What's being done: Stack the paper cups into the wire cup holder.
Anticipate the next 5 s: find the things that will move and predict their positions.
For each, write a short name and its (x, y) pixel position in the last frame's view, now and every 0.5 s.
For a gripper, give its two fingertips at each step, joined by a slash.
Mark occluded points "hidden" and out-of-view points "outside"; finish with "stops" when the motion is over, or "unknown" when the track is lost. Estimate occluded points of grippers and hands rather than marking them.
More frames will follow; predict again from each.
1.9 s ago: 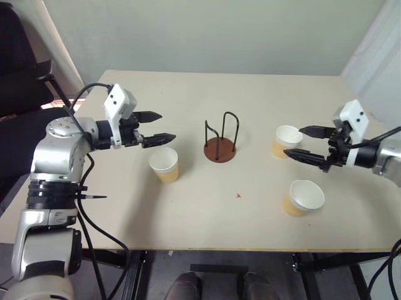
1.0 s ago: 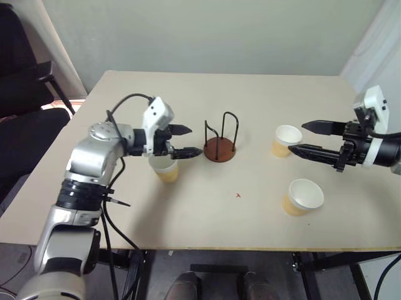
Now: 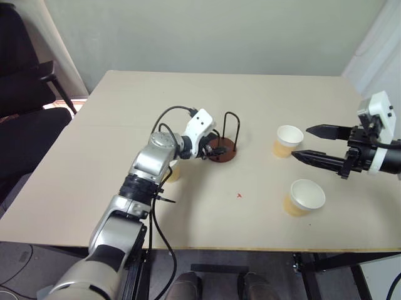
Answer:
wire cup holder with round wooden base: (221, 141) (222, 139) (245, 175) (251, 185) stops
yellow and white paper cup: (287, 141) (287, 141) (287, 141) (287, 141) (287, 141) (287, 141) (287, 141) (293, 131) (268, 141) (258, 157) (254, 180)
left gripper: (222, 144)/(228, 150) (224, 136)/(226, 138) (242, 170)/(243, 173) (242, 182)/(241, 198) (229, 151)/(231, 177) (211, 126)/(216, 152) (201, 126)/(208, 152) (195, 134)/(200, 161) (199, 136)/(201, 163) (199, 135)/(202, 163) (185, 138)/(187, 169)
right gripper: (306, 129)/(291, 152) (306, 132)/(291, 154) (320, 140)/(306, 166) (320, 140)/(306, 167) (311, 125)/(297, 152) (295, 131)/(286, 151) (289, 139)/(282, 151) (293, 133)/(287, 141) (270, 148)/(264, 158) (260, 164)/(257, 174) (258, 133)/(260, 161)

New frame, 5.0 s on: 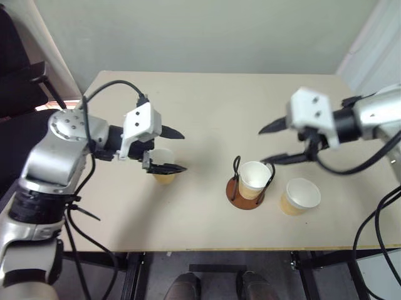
yellow and white paper cup: (164, 165) (164, 165) (164, 165) (163, 169) (193, 164) (230, 158) (259, 157) (257, 172) (257, 178) stops
left gripper: (185, 138)/(187, 169) (168, 152)/(169, 180) (161, 161)/(162, 188) (164, 176)/(166, 185) (192, 175)/(193, 179) (227, 169)/(227, 174) (254, 167)/(253, 173) (272, 163)/(254, 182) (268, 141)/(247, 171) (227, 113)/(218, 145) (208, 101)/(203, 134)
right gripper: (258, 133)/(260, 161) (264, 121)/(264, 149) (268, 122)/(268, 150) (274, 128)/(277, 157) (291, 130)/(292, 163) (311, 132)/(308, 167) (329, 136)/(321, 173) (334, 142)/(321, 171) (331, 154)/(317, 180) (315, 179)/(307, 205) (310, 192)/(303, 213)

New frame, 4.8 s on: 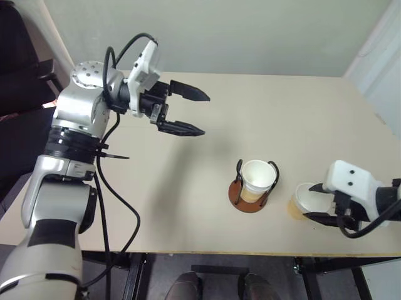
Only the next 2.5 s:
yellow and white paper cup: (303, 197) (309, 196) (305, 171) (281, 141) (261, 161) (254, 175)
left gripper: (211, 100)/(206, 133) (204, 103)/(198, 136) (200, 102)/(194, 135) (198, 104)/(192, 137) (197, 113)/(190, 145) (199, 114)/(192, 146)
right gripper: (308, 189)/(303, 214) (311, 196)/(304, 210) (308, 176)/(295, 188) (288, 148)/(275, 163) (263, 164)/(261, 178) (244, 161)/(253, 184)

